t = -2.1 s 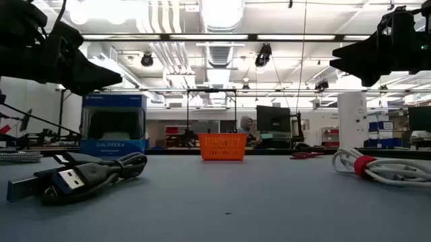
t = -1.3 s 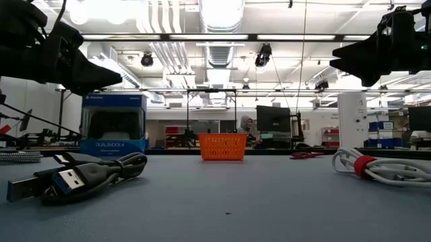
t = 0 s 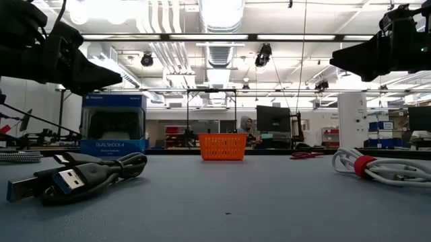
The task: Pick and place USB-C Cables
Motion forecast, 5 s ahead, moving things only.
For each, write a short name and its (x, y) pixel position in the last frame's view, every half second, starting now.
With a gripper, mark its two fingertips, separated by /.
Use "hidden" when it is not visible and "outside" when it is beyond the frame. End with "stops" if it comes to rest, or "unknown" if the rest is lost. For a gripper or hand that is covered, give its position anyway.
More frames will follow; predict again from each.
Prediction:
robot's left gripper: (119, 82)/(117, 79) (119, 81)/(117, 79) (120, 75)/(118, 71) (119, 73)/(117, 68) (115, 29)/(112, 22) (111, 18)/(108, 11) outside stops
robot's right gripper: (331, 68)/(328, 72) (330, 65)/(329, 80) (330, 64)/(329, 79) (328, 57)/(328, 74) (316, 35)/(313, 54) (282, 10)/(282, 32) (274, 35)/(285, 58) (316, 48)/(343, 68) (347, 71)/(390, 84) (349, 114)/(389, 119) (340, 156)/(375, 156)

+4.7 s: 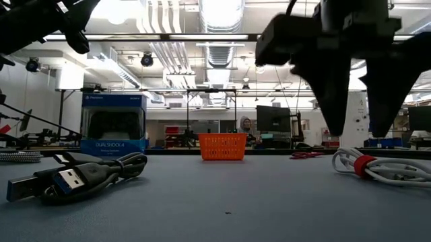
white cable with red strap: (383, 168) (383, 168) (381, 168) (357, 137) (303, 74) (259, 77) (223, 84) (220, 110) (220, 129) (220, 137) (221, 148)
robot's right gripper: (341, 138)/(378, 141) (343, 168)/(377, 166) (357, 178)/(369, 176) (350, 146)/(354, 147) (273, 90)/(277, 91) (217, 70)/(219, 71) (220, 89)/(221, 90) (213, 116)/(215, 117) (215, 131)/(217, 132) (213, 131)/(219, 133) (208, 113)/(217, 117)

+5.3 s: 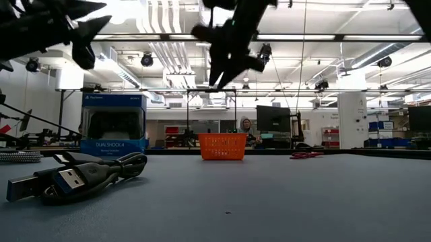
robot's left gripper: (111, 17)/(107, 8) (122, 43)/(119, 34) (131, 69)/(131, 59) (147, 73)/(147, 64) (125, 116)/(125, 116) (31, 126)/(31, 126) (4, 147)/(4, 147) (19, 145)/(19, 145) outside outside outside
robot's right gripper: (211, 85)/(217, 88) (203, 27)/(205, 32) (232, 21)/(232, 24) (242, 33)/(242, 35) (248, 17)/(248, 19) (254, 6)/(253, 9) (253, 11)/(253, 13) stops

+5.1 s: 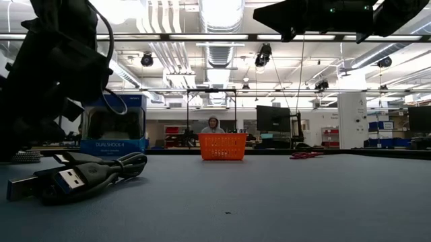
black and white braided cable: (19, 157) (19, 157) (27, 156) (62, 132) (99, 89) (136, 44) (159, 25) (170, 24) (170, 24) (177, 31) (188, 41)
robot's left gripper: outside outside (3, 167)/(4, 167) (81, 133)/(82, 134) (134, 76)/(134, 75) outside outside outside outside outside outside
robot's right gripper: (253, 12)/(253, 14) (253, 12)/(253, 14) (253, 13)/(253, 15) (250, 27)/(249, 30) (236, 52)/(234, 56) (215, 25)/(213, 30) outside/(190, 18) outside/(172, 9) outside/(159, 3) (158, 1)/(158, 2) (162, 20)/(162, 22)

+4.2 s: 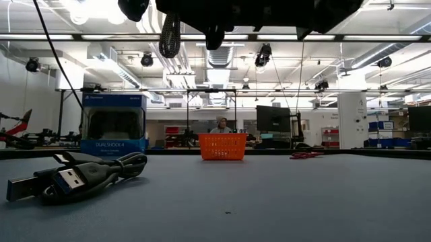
black and white braided cable: (170, 24) (181, 35) (192, 45) (205, 48) (213, 34) (208, 41) (204, 56) (210, 79) (215, 101) (219, 104) (222, 107)
robot's left gripper: outside outside (162, 5)/outside (148, 3)/outside (142, 23)/(143, 19) (142, 25)/(141, 23) (144, 17)/(144, 17) stops
robot's right gripper: outside/(159, 2) (158, 3)/(158, 5) (167, 40)/(167, 41) (193, 59)/(194, 60) (201, 41)/(203, 42) (206, 46)/(207, 47) (196, 60)/(196, 61) (206, 87)/(207, 88) (210, 111)/(211, 111) (236, 122)/(237, 122) (228, 120)/(229, 120)

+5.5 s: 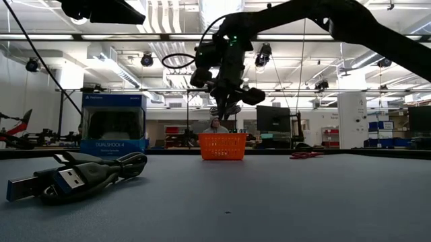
black and white braided cable: (225, 110) (224, 117) (224, 124) (224, 125) (225, 127) (227, 132) (228, 133) stops
robot's right gripper: (222, 121)/(223, 121) (222, 131)/(223, 132) (220, 134)/(221, 134) (220, 134)/(221, 134) (219, 134)/(222, 135) (218, 133)/(223, 134) (223, 129)/(223, 129) (224, 137)/(224, 137) (223, 143)/(223, 143) (222, 134)/(222, 134) (221, 102)/(221, 102)

